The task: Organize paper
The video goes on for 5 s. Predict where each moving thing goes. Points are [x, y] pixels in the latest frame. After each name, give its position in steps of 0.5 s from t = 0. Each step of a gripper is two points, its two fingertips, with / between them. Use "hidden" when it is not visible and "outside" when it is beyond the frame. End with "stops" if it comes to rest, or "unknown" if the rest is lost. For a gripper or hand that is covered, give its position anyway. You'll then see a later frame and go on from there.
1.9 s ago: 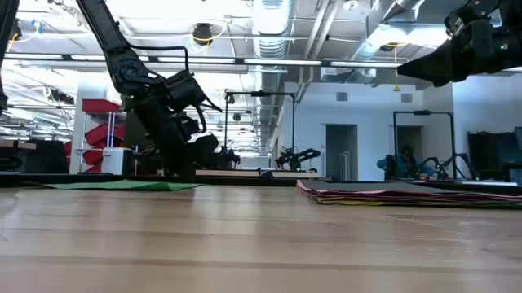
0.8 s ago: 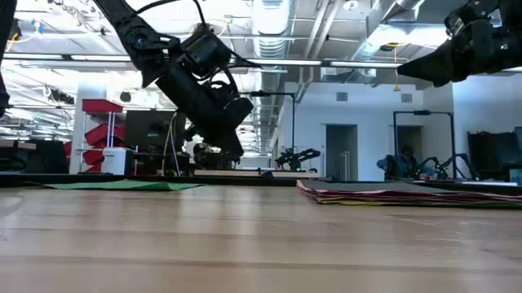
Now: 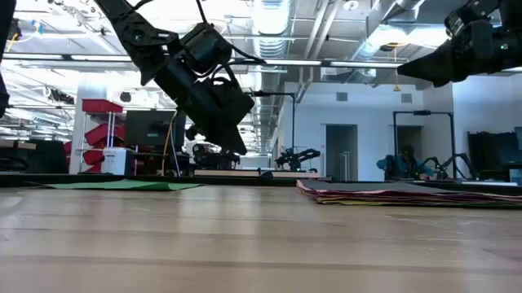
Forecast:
right gripper: [397, 69]/[398, 72] [383, 111]/[383, 114] [391, 137]/[392, 141] [399, 163]/[402, 167] [401, 179]/[405, 183] [394, 179]/[399, 184] [387, 178]/[393, 184] [384, 179]/[389, 184] [385, 180]/[389, 184] [382, 178]/[387, 182] [385, 182]/[390, 184]

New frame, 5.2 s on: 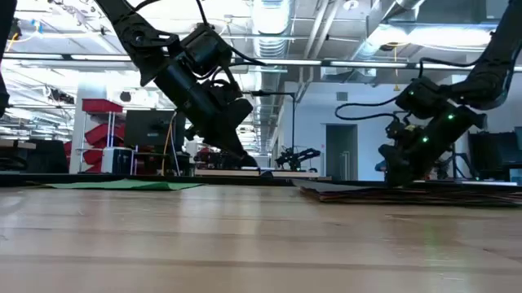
dark grey paper sheet: [367, 186] [365, 186] [359, 183] [352, 181] [346, 179] [343, 178] [339, 178] [326, 179] [283, 188] [221, 200] [170, 202]
left gripper: [245, 156]/[241, 158] [242, 158]/[245, 166] [253, 147]/[252, 154] [264, 137]/[259, 141] [274, 129]/[265, 132] [282, 132]/[270, 136] [290, 135]/[275, 139] [288, 150]/[282, 149] [266, 166]/[262, 164] [235, 176]/[232, 174] [195, 182]/[194, 178]
right gripper: [389, 186]/[392, 186] [383, 180]/[386, 182] [366, 156]/[369, 159] [350, 132]/[352, 135] [336, 112]/[338, 115] [334, 107]/[336, 110] [332, 102]/[333, 105] [331, 100]/[333, 104] [331, 100]/[334, 105] stops

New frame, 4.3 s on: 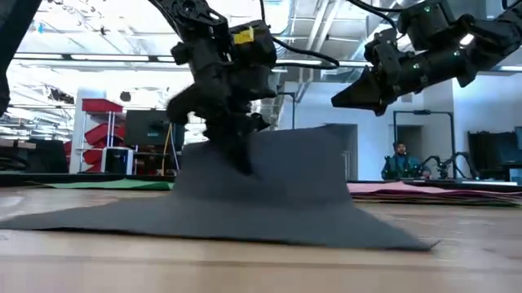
dark grey paper sheet: [241, 199] [190, 201] [140, 203] [100, 200] [74, 197] [53, 199] [47, 196] [56, 196] [65, 197] [72, 200] [70, 206]
left gripper: [251, 174]/[247, 172] [211, 179]/[209, 176] [170, 185]/[171, 181] [133, 184]/[135, 180] [99, 185]/[102, 182] [73, 196]/[77, 193] [66, 194]/[71, 191] [82, 188]/[87, 185] [98, 181]/[103, 178] [111, 176]/[127, 174] [132, 167]/[143, 174]

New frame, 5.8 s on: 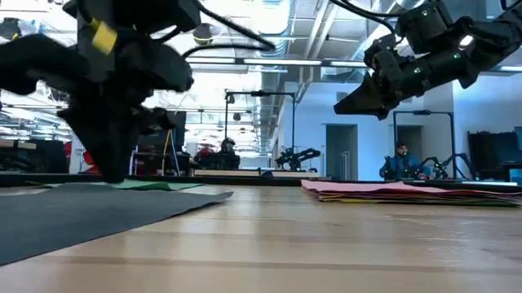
dark grey paper sheet: [69, 210] [62, 211] [49, 208] [36, 204] [29, 201] [31, 200] [31, 202] [17, 200] [7, 198] stops
left gripper: [113, 181]/[119, 181] [98, 203]/[103, 202] [88, 201]/[93, 200] [66, 200]/[71, 199] [55, 199]/[60, 198] [60, 197]/[64, 196] [58, 197]/[63, 196] [40, 197]/[45, 196] [31, 193]/[36, 193] [53, 185]/[58, 185] [113, 161]/[116, 162]
right gripper: [334, 107]/[335, 113] [334, 107]/[335, 113] [334, 108]/[335, 114] [334, 108]/[335, 114] [334, 108]/[335, 114] [334, 108]/[335, 114] [334, 108]/[335, 114] [334, 108]/[335, 114] [334, 108]/[335, 114] [334, 108]/[335, 114] [342, 122]/[344, 127]

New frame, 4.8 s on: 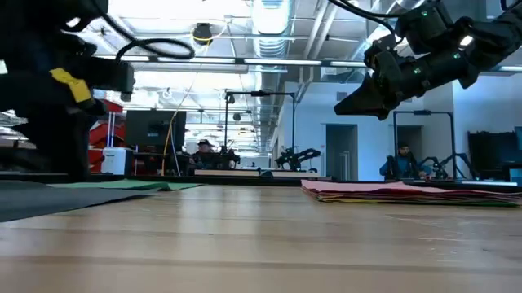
pinkish red paper sheet: [391, 188] [391, 188] [392, 188] [397, 188] [411, 188] [419, 188] [422, 189] [427, 189] stops
stack of coloured paper: [405, 195] [405, 195] [406, 195] [410, 195] [426, 195] [436, 195] [438, 195] [445, 195] stops
left gripper: [77, 181]/[82, 181] [166, 131]/[168, 133] [227, 108]/[225, 112] [232, 113]/[231, 117] [236, 107]/[234, 110] [232, 103]/[230, 107] [220, 103]/[218, 106] [216, 103]/[214, 106] [216, 105]/[214, 108] stops
right gripper: [334, 108]/[335, 114] [354, 143]/[357, 147] [370, 181]/[373, 182] [377, 184]/[381, 185] [388, 182]/[392, 182] [392, 182]/[397, 183] [392, 186]/[397, 187] [397, 186]/[402, 187] [399, 186]/[404, 186] [405, 186]/[406, 186] [411, 187]/[408, 186]

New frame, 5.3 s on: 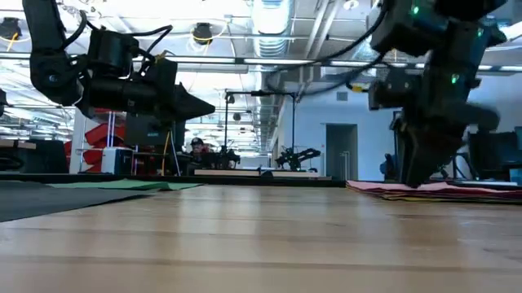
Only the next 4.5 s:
pinkish red paper sheet: [429, 187] [429, 187] [429, 187] [429, 187] [429, 187] [429, 187] [426, 187] [413, 185] [385, 179] [367, 174]
right gripper: [414, 187]/[409, 186] [388, 189]/[384, 186] [385, 182]/[380, 180] [380, 182]/[375, 179] [377, 182]/[372, 176] [377, 189]/[372, 182] [372, 188]/[369, 184] [348, 171]/[346, 169] [309, 146]/[306, 143] [291, 134]/[289, 131]

